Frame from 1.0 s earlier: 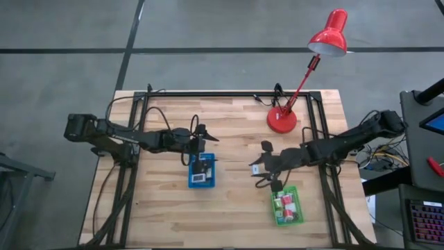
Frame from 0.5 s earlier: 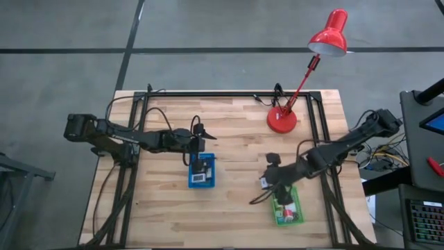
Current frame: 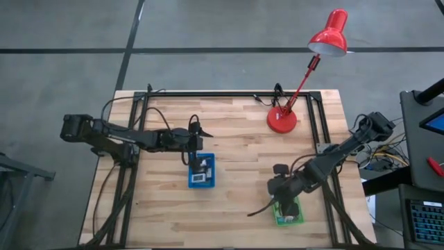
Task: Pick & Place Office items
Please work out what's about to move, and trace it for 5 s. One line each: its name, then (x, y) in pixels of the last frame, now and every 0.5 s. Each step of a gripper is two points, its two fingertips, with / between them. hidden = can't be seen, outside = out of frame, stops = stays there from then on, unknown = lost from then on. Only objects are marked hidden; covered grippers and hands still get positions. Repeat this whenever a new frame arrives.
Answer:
robot's left gripper: (213, 137)/(213, 155) (207, 136)/(208, 154) (205, 135)/(206, 153) (205, 135)/(206, 153) (205, 135)/(206, 153) (203, 133)/(204, 152) (186, 128)/(188, 148) (172, 125)/(174, 145) (170, 124)/(172, 143) (172, 127)/(173, 145) (170, 129)/(171, 146)
robot's right gripper: (274, 198)/(273, 191) (282, 206)/(281, 198) (286, 211)/(285, 204) (285, 211)/(284, 201) (282, 214)/(283, 201) (267, 197)/(266, 184) (264, 188)/(261, 176) (272, 165)/(271, 153) (286, 167)/(282, 155) (289, 169)/(285, 158) (292, 172)/(287, 161)

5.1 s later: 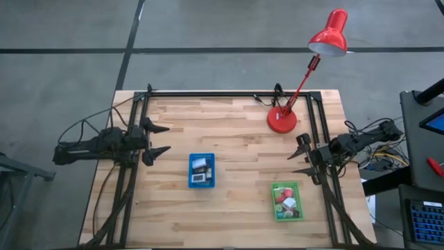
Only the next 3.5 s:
robot's left gripper: (170, 129)/(171, 147) (171, 128)/(173, 145) (172, 128)/(175, 144) (172, 127)/(176, 143) (172, 124)/(177, 139) (178, 135)/(178, 151) stops
robot's right gripper: (292, 172)/(288, 161) (294, 172)/(290, 161) (291, 170)/(287, 159) (283, 157)/(281, 146) (281, 149)/(281, 138) (283, 153)/(281, 143) stops

